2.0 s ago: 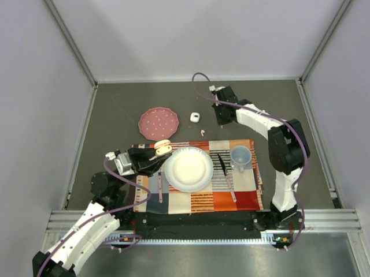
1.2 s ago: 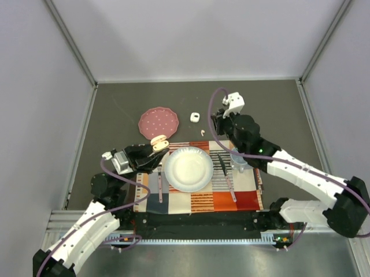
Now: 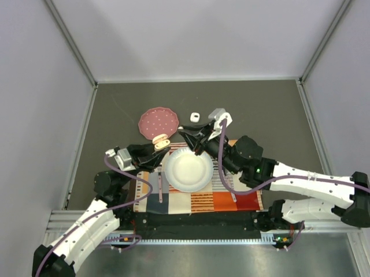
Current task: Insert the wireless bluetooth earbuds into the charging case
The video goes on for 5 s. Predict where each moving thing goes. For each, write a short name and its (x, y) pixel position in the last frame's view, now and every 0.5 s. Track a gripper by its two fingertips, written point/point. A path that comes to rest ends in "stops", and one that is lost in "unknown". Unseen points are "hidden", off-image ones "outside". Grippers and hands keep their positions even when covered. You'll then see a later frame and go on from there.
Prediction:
pink earbud: (181, 128) (169, 136) (164, 140) (163, 140) (163, 141) stops
robot's right gripper: (179, 128)/(181, 126) (169, 135)/(170, 133) (163, 138)/(165, 136) (162, 138)/(164, 136) (163, 137)/(165, 135) (163, 137)/(165, 135) (162, 138)/(164, 136) stops

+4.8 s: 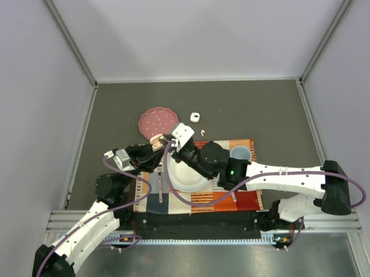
robot's right gripper: (160, 138)/(162, 136) (160, 139)/(162, 137) (160, 138)/(162, 136) (160, 139)/(162, 137) (160, 141)/(161, 139) (151, 150)/(168, 131) (171, 126)/(191, 112) (167, 137)/(179, 131) (161, 141)/(168, 139) (161, 142)/(164, 141) (159, 143)/(161, 143)

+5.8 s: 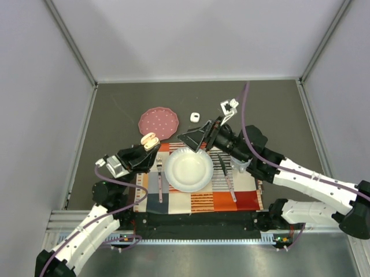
robot's right gripper: (178, 134)/(188, 130) (193, 124)/(211, 123) (209, 121)/(227, 125) (206, 125)/(223, 128) (199, 125)/(216, 126) (210, 101)/(229, 103) (203, 119)/(218, 121) (197, 128)/(209, 129) (198, 129)/(207, 130) stops

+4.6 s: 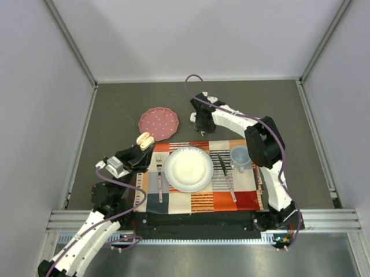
robot's right gripper: (199, 131)/(207, 132) (201, 130)/(208, 131) (200, 131)/(206, 132) (201, 131)/(206, 131) (202, 131)/(205, 131) (200, 132)/(204, 132) (200, 131)/(204, 132) (201, 131)/(205, 132) (202, 131)/(204, 132) (205, 133)/(207, 133) (208, 121)/(210, 122)

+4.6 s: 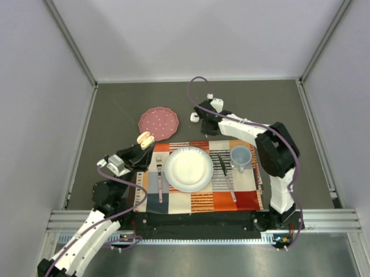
pink charging case: (146, 140) (147, 139) (150, 140) (153, 140) (154, 141) (155, 141) (156, 142) (156, 143) stops
pink earbud: (150, 140) (152, 139) (155, 140) (158, 140) (159, 141) (160, 141) hidden hidden hidden hidden hidden
pink earbud: (206, 135) (206, 124) (197, 117) (190, 124) (170, 140) (158, 146) (155, 147) stops
robot's left gripper: (150, 138)/(154, 142) (152, 138)/(156, 141) (155, 138)/(159, 142) (157, 139)/(162, 143) (159, 139)/(163, 143) (161, 140)/(165, 144) (161, 141)/(165, 146) stops
robot's right gripper: (206, 131)/(209, 132) (207, 121)/(209, 121) (201, 115)/(203, 115) (192, 120)/(194, 119) (169, 140)/(170, 138) (159, 143)/(160, 141) (157, 144)/(158, 142) (157, 145)/(158, 143) (156, 144)/(157, 142) stops

